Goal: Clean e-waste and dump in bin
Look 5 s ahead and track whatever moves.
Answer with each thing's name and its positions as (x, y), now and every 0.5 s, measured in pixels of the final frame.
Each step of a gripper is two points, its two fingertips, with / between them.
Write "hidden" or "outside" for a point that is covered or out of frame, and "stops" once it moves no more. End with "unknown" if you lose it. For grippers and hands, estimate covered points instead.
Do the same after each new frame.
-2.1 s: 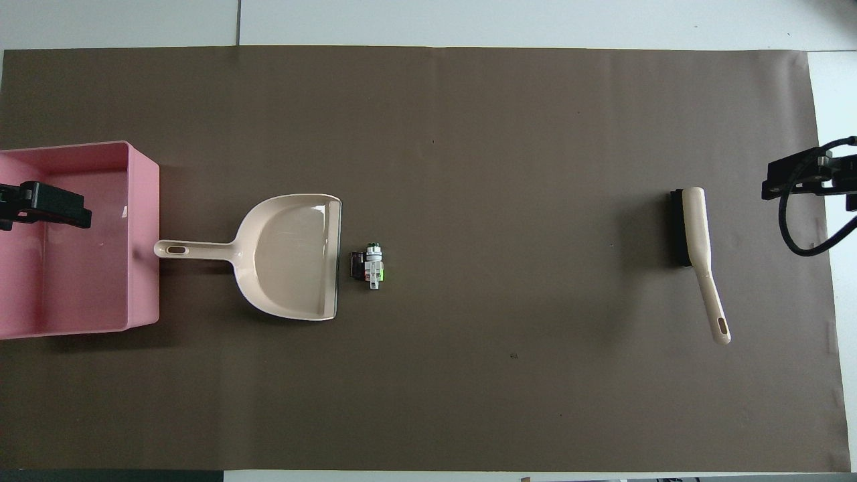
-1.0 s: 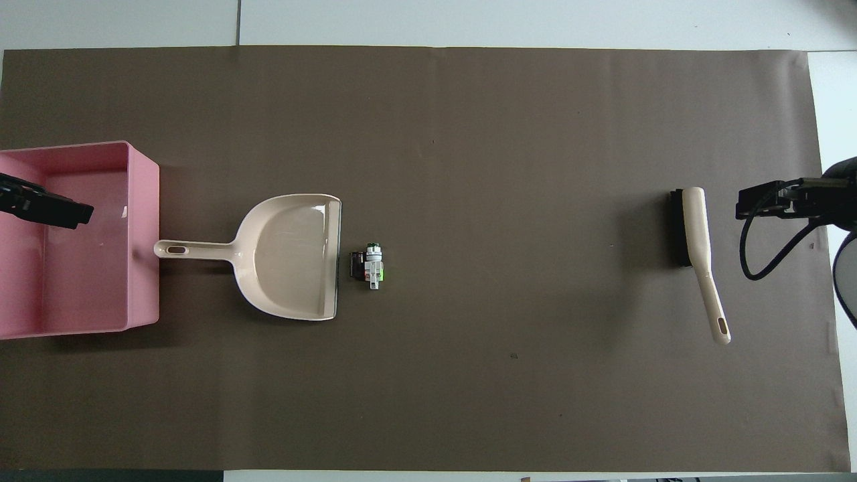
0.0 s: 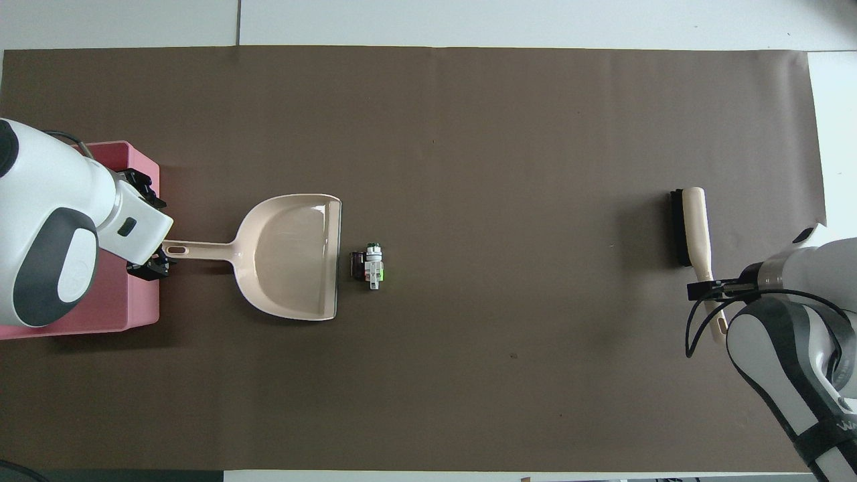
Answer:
beige hand brush with black bristles: (699, 256) (699, 256) (699, 256) (699, 256) (673, 231) (584, 230) (529, 249) (468, 275) (392, 279) (341, 295) (337, 296)
black cylindrical capacitor: (358, 265) (358, 265) (358, 265) (358, 265) (358, 265) (358, 265) (358, 265) (358, 265) (354, 265) (294, 265) (298, 266)
white and green push-button switch: (374, 266) (374, 266) (374, 266) (374, 266) (374, 266) (374, 266) (374, 266) (374, 266) (371, 267) (327, 281) (323, 281)
robot's left gripper: (162, 256)/(152, 204) (201, 269)/(196, 222) (208, 273)/(204, 228) (220, 272)/(217, 234) (219, 258)/(217, 241) (212, 253)/(211, 236) (219, 264)/(220, 247) (220, 266)/(222, 249) stops
robot's right gripper: (737, 293)/(688, 294) (730, 295)/(693, 295) (722, 294)/(689, 295) (709, 294)/(693, 295) (688, 277)/(674, 278) (602, 262)/(588, 263) (551, 281)/(537, 283) (489, 310)/(476, 314) (413, 310)/(400, 313) (353, 330)/(339, 332) (351, 330)/(337, 332)

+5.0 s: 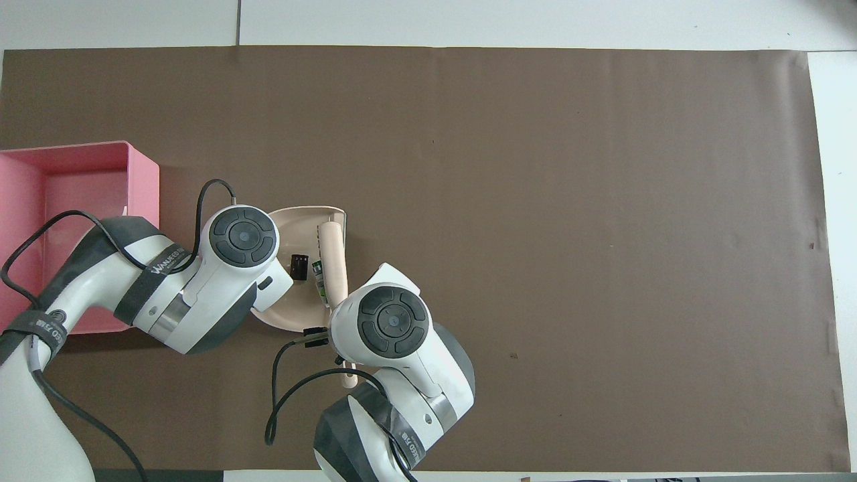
beige dustpan: (276, 265) (275, 264) (277, 262) (249, 255) (152, 223) (27, 219) (0, 222) (0, 219) (0, 223) (0, 222) (40, 224)
beige hand brush with black bristles: (337, 296) (301, 298) (349, 290) (541, 224) (698, 212) (705, 237) (695, 244) (688, 241) (684, 240) stops
black cylindrical capacitor: (299, 266) (278, 262) (263, 262) (237, 255) (148, 228) (22, 225) hidden (52, 225) (104, 250) (106, 252) (123, 248)
white and green push-button switch: (323, 281) (319, 277) (314, 276) (288, 269) (200, 239) (74, 232) (33, 234) (68, 236) (123, 238) hidden hidden
robot's left gripper: (222, 271)/(223, 254) (222, 272)/(222, 255) (220, 271)/(221, 254) (195, 263)/(196, 245) (93, 238)/(93, 218) outside outside outside outside outside outside
robot's right gripper: (351, 330)/(337, 332) (309, 334)/(295, 335) (352, 331)/(337, 332) (536, 277)/(519, 276) (710, 254)/(694, 254) (722, 276)/(708, 275) (707, 280)/(693, 280) (700, 278)/(687, 278) (695, 277)/(681, 277) (713, 269)/(668, 270) (734, 212)/(675, 213)

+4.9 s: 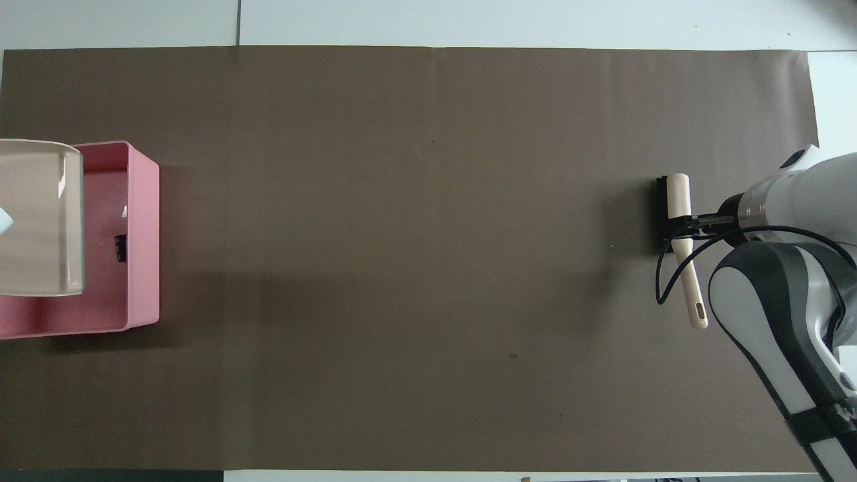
beige dustpan: (0, 218) (144, 238) (228, 250) (254, 251) (264, 252) stops
robot's left gripper: outside (79, 244)/(81, 224) (179, 261)/(179, 243) (199, 257)/(199, 239) (212, 257)/(213, 240) (216, 257)/(218, 231) (187, 261)/(167, 212) (156, 265)/(111, 234) (103, 242)/(42, 232) (37, 229)/outside (30, 236)/outside
robot's right gripper: (720, 231)/(664, 232) (808, 199)/(738, 190) outside/(793, 207) outside/(793, 209) outside/(797, 209) outside/(806, 207) outside/(801, 209) outside/(800, 212) (851, 220)/(772, 212) (840, 207)/(762, 197) (841, 208)/(764, 198)

